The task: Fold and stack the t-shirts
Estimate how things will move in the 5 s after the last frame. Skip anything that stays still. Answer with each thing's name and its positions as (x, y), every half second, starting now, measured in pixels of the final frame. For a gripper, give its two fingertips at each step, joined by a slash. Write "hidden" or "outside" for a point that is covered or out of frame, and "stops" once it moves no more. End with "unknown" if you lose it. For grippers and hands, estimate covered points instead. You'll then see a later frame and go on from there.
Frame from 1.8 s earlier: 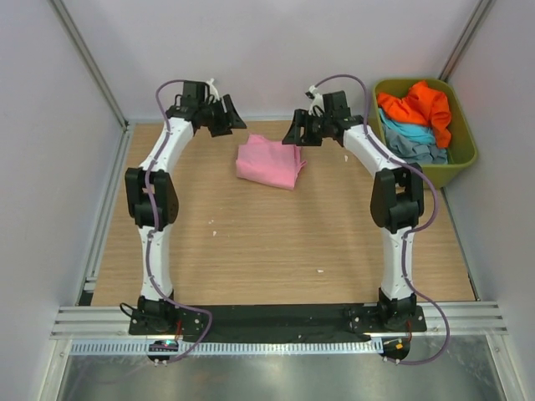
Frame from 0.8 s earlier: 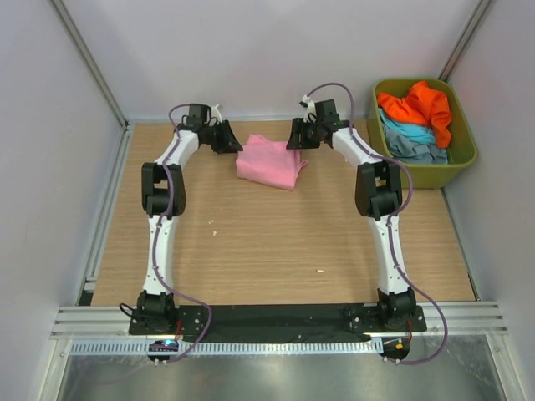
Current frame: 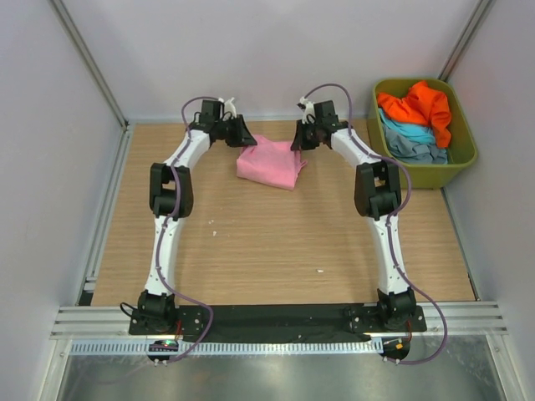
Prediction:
robot's left gripper: (253, 144)/(256, 143) (246, 138)/(251, 137) (252, 143)/(252, 143) (256, 138)/(256, 138) (263, 119)/(263, 119) (242, 104)/(256, 104) (269, 150)/(272, 145) (266, 170)/(269, 164) (259, 161)/(263, 152) (243, 144)/(249, 137) (244, 157)/(253, 151)
robot's right gripper: (292, 149)/(292, 149) (293, 144)/(293, 144) (295, 150)/(295, 150) (298, 142)/(298, 142) (304, 142)/(304, 142) (306, 132)/(321, 130) (282, 147)/(290, 149) (280, 161)/(287, 163) (280, 160)/(287, 162) (278, 161)/(286, 163) (273, 145)/(282, 145)

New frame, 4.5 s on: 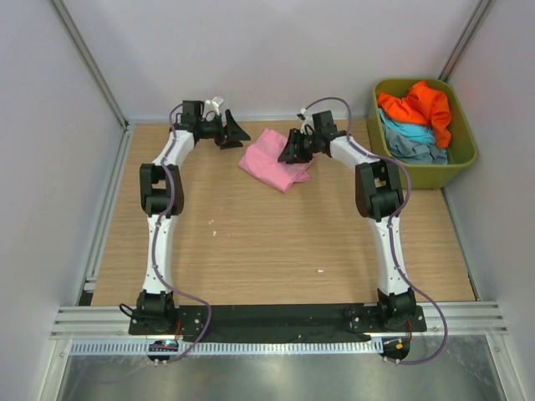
folded pink t-shirt: (275, 160) (277, 164) (280, 167) stops
robot's left gripper: (244, 145)/(251, 138) (244, 158)/(253, 153) (250, 176)/(259, 169) (240, 177)/(251, 170) (237, 176)/(249, 169) (250, 175)/(261, 167) (257, 176)/(268, 169) (246, 175)/(255, 166) (243, 172)/(252, 161) (253, 173)/(261, 162) (253, 176)/(262, 166)
robot's right gripper: (278, 161)/(286, 163) (270, 143)/(279, 143) (264, 155)/(273, 155) (270, 162)/(280, 162) (271, 164)/(280, 165) (272, 178)/(281, 178) (271, 178)/(281, 177) (265, 167)/(274, 168) (258, 166)/(265, 168) (257, 170)/(264, 173) (257, 170)/(264, 173)

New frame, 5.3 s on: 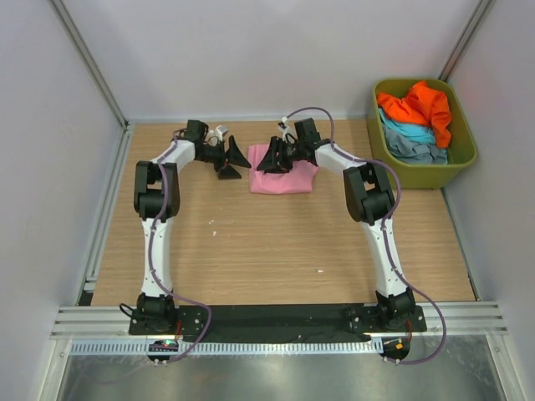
folded pink t-shirt: (283, 170) (283, 170) (283, 170) (283, 170) (283, 170) (282, 170) (264, 171) (216, 171) (176, 168) (158, 165) (146, 161)
robot's left gripper: (243, 177)/(252, 166) (250, 177)/(260, 168) (253, 177)/(262, 167) (254, 177)/(262, 168) (255, 176)/(264, 169) (255, 177)/(262, 173) (249, 178)/(249, 178) (182, 166)/(182, 166) (151, 169)/(151, 169) (125, 164)/(125, 164) (119, 159)/(119, 159)
robot's right gripper: (257, 170)/(264, 173) (258, 170)/(265, 173) (263, 166)/(270, 169) (266, 153)/(273, 156) (268, 158)/(275, 160) (270, 158)/(278, 159) (281, 154)/(290, 154) (299, 135)/(309, 132) (305, 138)/(316, 135) (309, 140)/(321, 136) (312, 142)/(324, 137)

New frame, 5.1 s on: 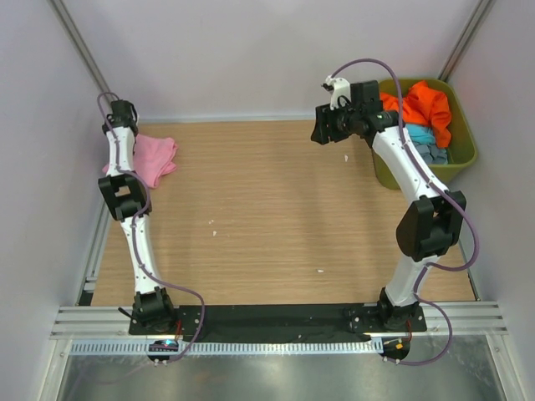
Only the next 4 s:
folded pink t-shirt: (143, 160) (136, 160) (135, 160) (134, 160) (134, 160) (134, 160) (134, 159) (130, 154) (131, 154)
robot's left gripper: (117, 159)/(117, 159) (110, 162)/(111, 162) (110, 165)/(110, 165) (93, 156)/(118, 160) (118, 141)/(146, 142) (145, 177)/(164, 171) (149, 181)/(168, 175) (148, 170)/(167, 166) (157, 157)/(181, 153)
robot's right gripper: (312, 138)/(324, 134) (309, 139)/(321, 134) (309, 139)/(321, 134) (308, 144)/(321, 139) (310, 144)/(323, 139) (315, 155)/(328, 150) (318, 154)/(332, 149) (319, 153)/(332, 148) (319, 152)/(339, 145)

